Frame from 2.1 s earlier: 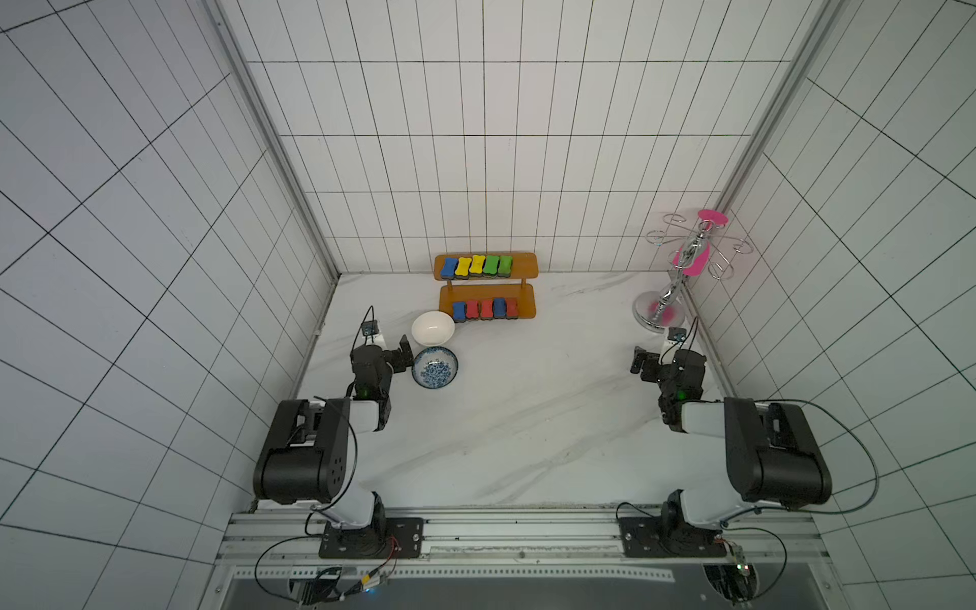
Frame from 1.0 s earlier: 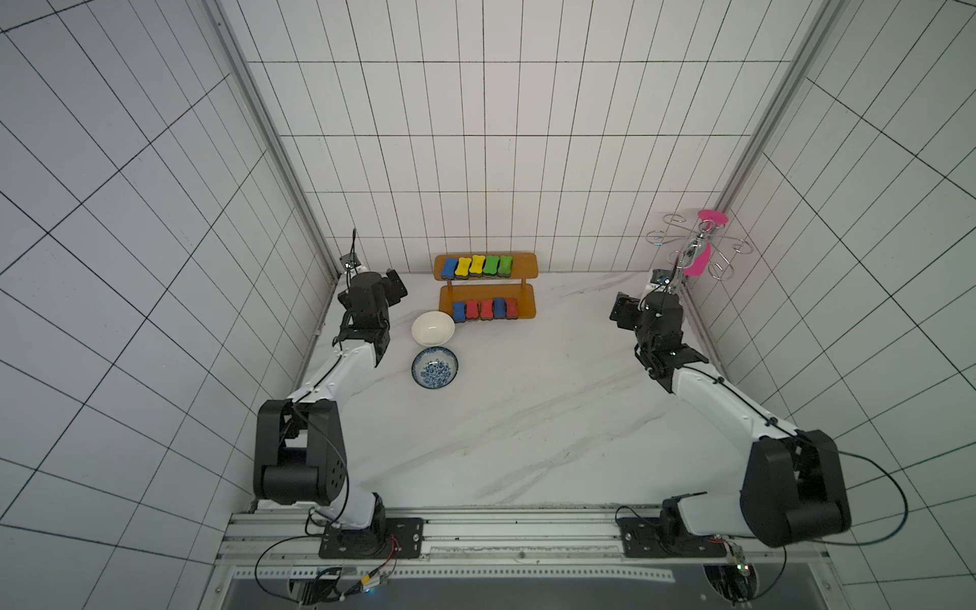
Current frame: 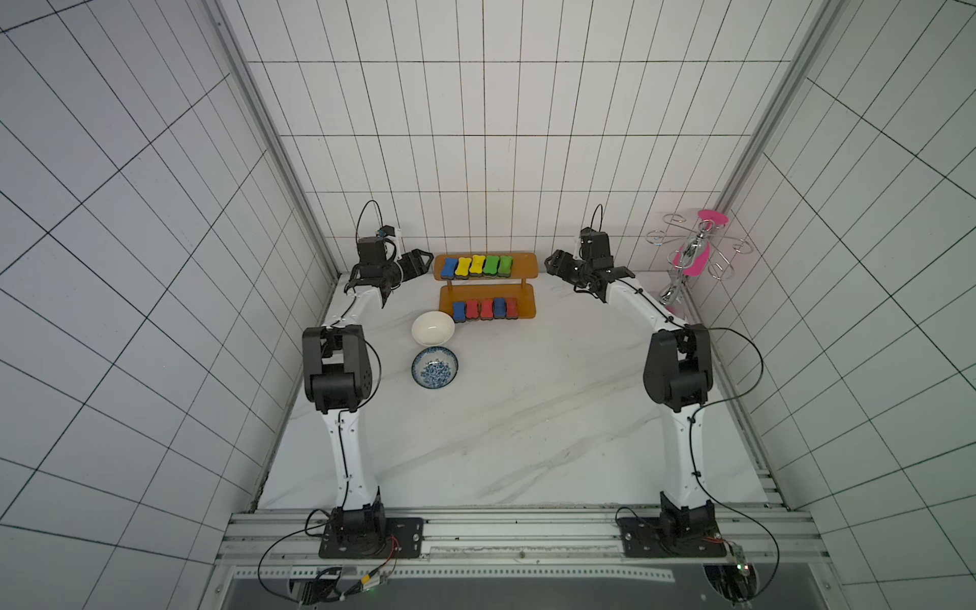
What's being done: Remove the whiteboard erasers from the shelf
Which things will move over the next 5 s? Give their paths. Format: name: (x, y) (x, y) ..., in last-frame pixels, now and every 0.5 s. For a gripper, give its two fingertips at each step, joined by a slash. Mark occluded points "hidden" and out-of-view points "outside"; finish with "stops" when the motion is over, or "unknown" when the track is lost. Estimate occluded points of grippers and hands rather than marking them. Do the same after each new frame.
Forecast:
orange two-tier shelf: (486, 287) (486, 287) (487, 287) (490, 288) (501, 294) (518, 309) (526, 320) stops
green eraser: (505, 265) (505, 265) (505, 265) (508, 266) (521, 273) (540, 288) (549, 301) stops
green eraser: (491, 265) (491, 265) (491, 265) (495, 266) (507, 273) (525, 287) (533, 300) stops
yellow eraser: (477, 265) (477, 265) (478, 265) (481, 266) (493, 271) (510, 285) (518, 299) stops
yellow eraser: (462, 267) (462, 267) (463, 267) (467, 267) (478, 273) (496, 288) (504, 302) stops
blue eraser: (448, 268) (448, 268) (449, 268) (453, 269) (464, 274) (481, 289) (489, 303) stops
blue eraser: (459, 311) (459, 311) (459, 311) (461, 312) (472, 319) (487, 333) (494, 346) stops
red eraser: (473, 310) (473, 310) (473, 310) (475, 310) (486, 317) (501, 332) (508, 344) stops
red eraser: (485, 310) (485, 310) (485, 310) (487, 310) (500, 317) (516, 332) (523, 344) stops
blue eraser: (499, 308) (499, 308) (499, 308) (500, 309) (512, 316) (529, 330) (536, 343) stops
red eraser: (511, 308) (511, 308) (511, 308) (513, 309) (525, 316) (542, 332) (550, 344) stops
robot's left gripper: (417, 263)/(433, 256) (427, 273)/(439, 266) (433, 272)/(443, 267) (442, 271)/(448, 267) (456, 275)/(461, 272) (469, 291)/(474, 288) (476, 305)/(482, 302) (468, 303)/(480, 300) (453, 300)/(472, 300) (455, 310)/(484, 313) (447, 308)/(486, 310)
robot's right gripper: (545, 260)/(564, 269) (536, 257)/(548, 268) (532, 257)/(539, 265) (530, 260)/(535, 265) (546, 268)/(549, 271) (565, 284)/(568, 288) (577, 295)/(581, 298) (575, 298)/(585, 304) (562, 288)/(578, 292) (550, 299)/(566, 302) (552, 299)/(568, 300)

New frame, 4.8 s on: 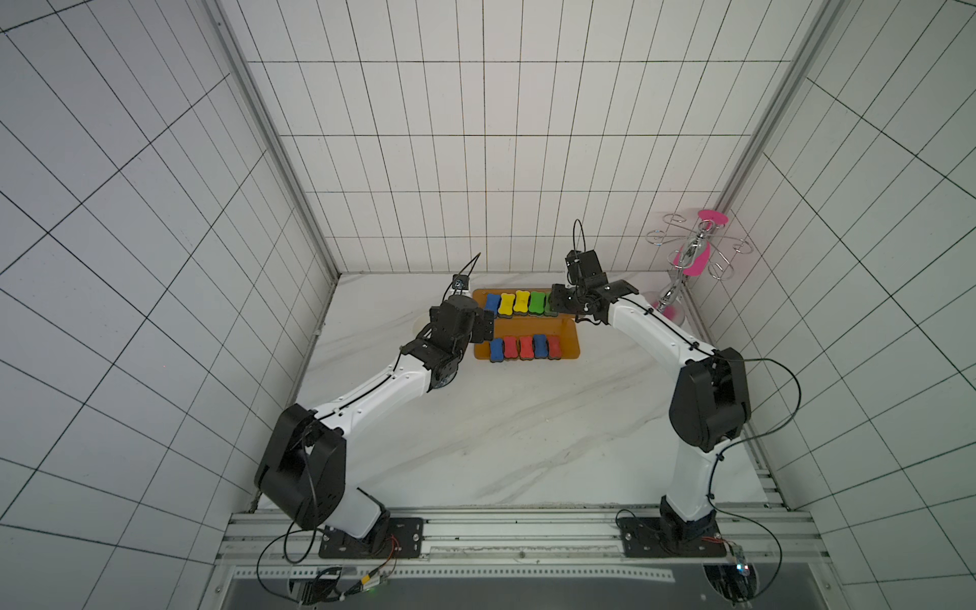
green eraser: (552, 303) (554, 305) (557, 305) (557, 305) (557, 305) (565, 371) (573, 429) (577, 453) (581, 473) stops
robot's left gripper: (449, 309)/(487, 312) (444, 310)/(483, 310) (442, 311)/(481, 309) (443, 314)/(482, 312) (439, 310)/(478, 308) (437, 324)/(476, 322) stops
robot's right gripper: (550, 299)/(566, 300) (555, 299)/(572, 299) (554, 289)/(576, 293) (549, 294)/(569, 298) (553, 299)/(565, 301) (558, 343)/(569, 344) (570, 446)/(582, 447) (568, 452)/(579, 454) (572, 465)/(583, 466) (570, 468)/(586, 468) (574, 470)/(595, 471)

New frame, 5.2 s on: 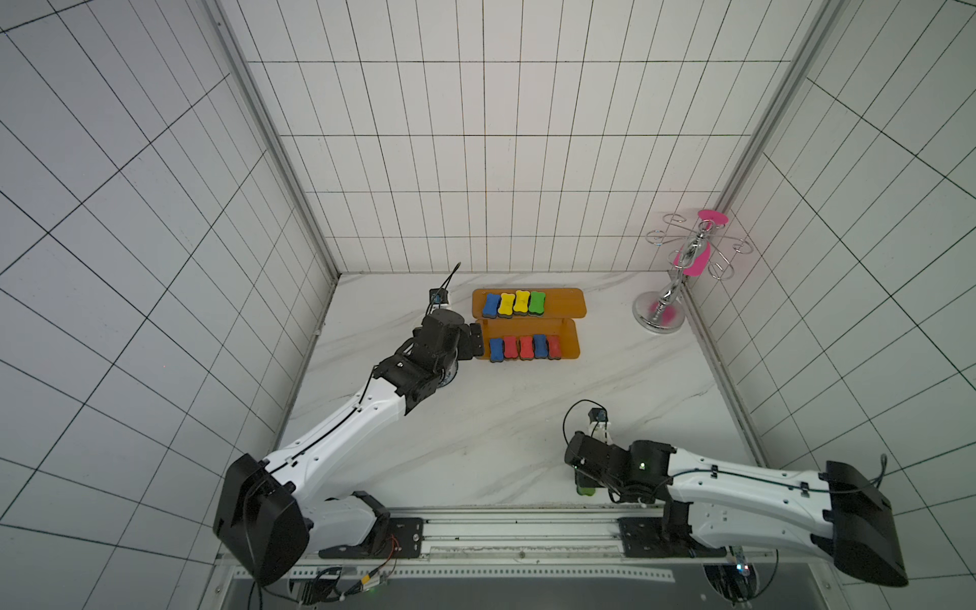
green eraser: (537, 302) (537, 302) (537, 302) (537, 302) (537, 303) (540, 303) (543, 303) (541, 303) (540, 305) (548, 382) (558, 465)
robot's left gripper: (438, 330)/(477, 327) (449, 313)/(486, 309) (447, 304)/(481, 297) (451, 306)/(486, 300) (450, 306)/(485, 300) (449, 308)/(484, 301) (445, 315)/(480, 307) (444, 318)/(478, 310) (444, 319)/(478, 311) (434, 330)/(469, 323) (437, 340)/(472, 335)
robot's right gripper: (575, 465)/(596, 465) (557, 371)/(576, 374) (537, 286)/(555, 289) (531, 294)/(549, 296) (533, 297)/(550, 298) (537, 296)/(555, 296) (537, 294)/(560, 299) (536, 294)/(556, 298) (538, 299)/(549, 301) (544, 389)/(556, 389) (553, 461)/(565, 461)

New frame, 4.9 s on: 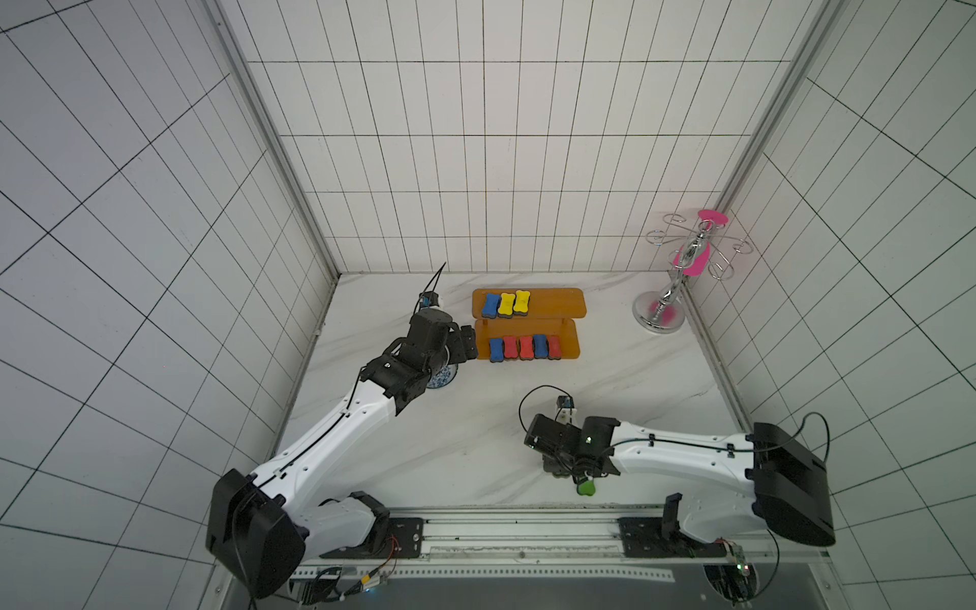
green eraser: (557, 462) (561, 474) stops
robot's left gripper: (438, 338)/(473, 332) (437, 341)/(472, 335) (437, 341)/(472, 335) (437, 341)/(472, 335) (436, 340)/(471, 334) (437, 337)/(472, 331) (452, 325)/(483, 322) stops
robot's right gripper: (553, 456)/(565, 456) (557, 469)/(569, 470) (552, 471)/(570, 472) (554, 475)/(572, 476) (555, 476)/(576, 476) (551, 461)/(573, 460) (539, 357)/(559, 358) (523, 292)/(542, 293) (518, 294)/(536, 294) (518, 299)/(536, 298) (531, 294)/(551, 295)

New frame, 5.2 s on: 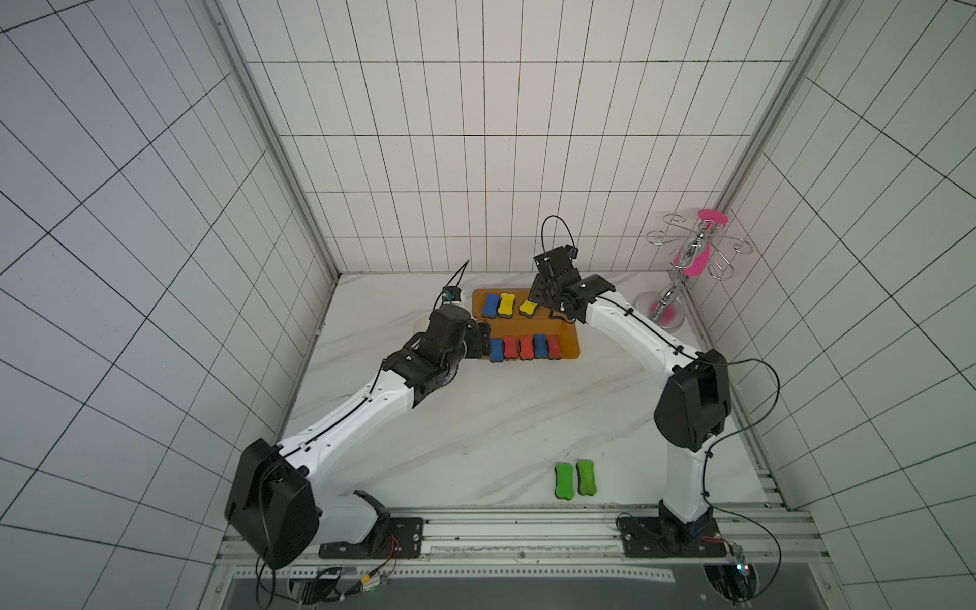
yellow eraser: (531, 305) (529, 305) (526, 305) (526, 313) (532, 367) (541, 461) (543, 466) (544, 472) stops
robot's left gripper: (457, 329)/(488, 328) (454, 328)/(486, 326) (454, 328)/(486, 326) (452, 328)/(485, 326) (441, 336)/(474, 333) stops
robot's right gripper: (536, 288)/(558, 296) (528, 292)/(549, 302) (524, 296)/(544, 304) (529, 300)/(538, 302) (532, 367)/(542, 367) (541, 457)/(552, 457) (540, 465)/(551, 467) stops

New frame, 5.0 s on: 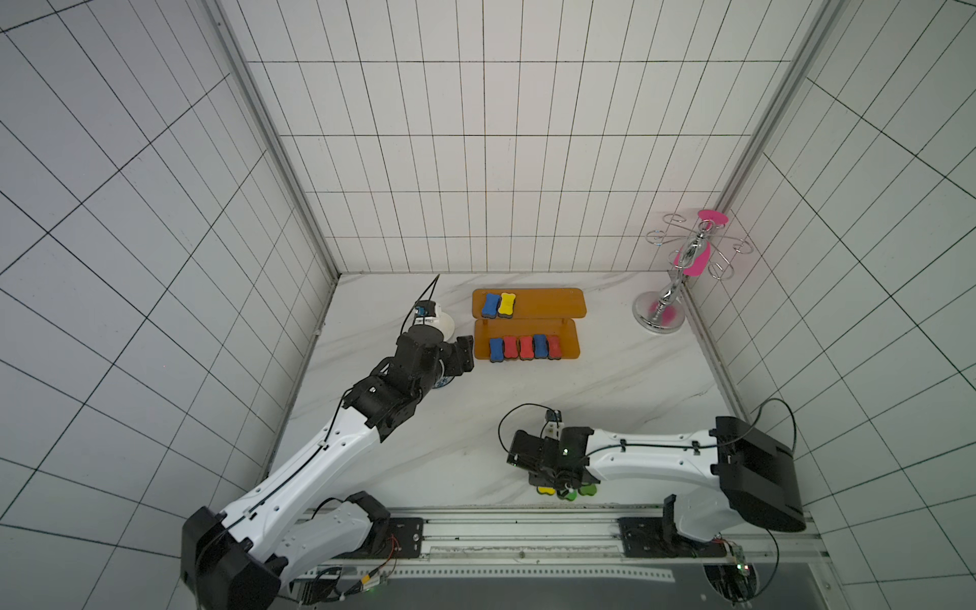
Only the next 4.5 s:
robot's left gripper: (437, 341)/(471, 339) (437, 341)/(471, 339) (438, 337)/(472, 334) (455, 321)/(484, 320) (449, 324)/(481, 323) (445, 323)/(477, 321) (443, 323)/(475, 321) (442, 325)/(474, 321) (435, 331)/(468, 326) (432, 331)/(465, 325)
robot's right gripper: (539, 471)/(556, 473) (540, 472)/(556, 473) (536, 454)/(555, 453) (530, 328)/(547, 329) (507, 293)/(525, 295) (502, 294)/(520, 295) (504, 297)/(520, 297) (511, 284)/(531, 287) (503, 283)/(526, 290) (506, 296)/(526, 301)

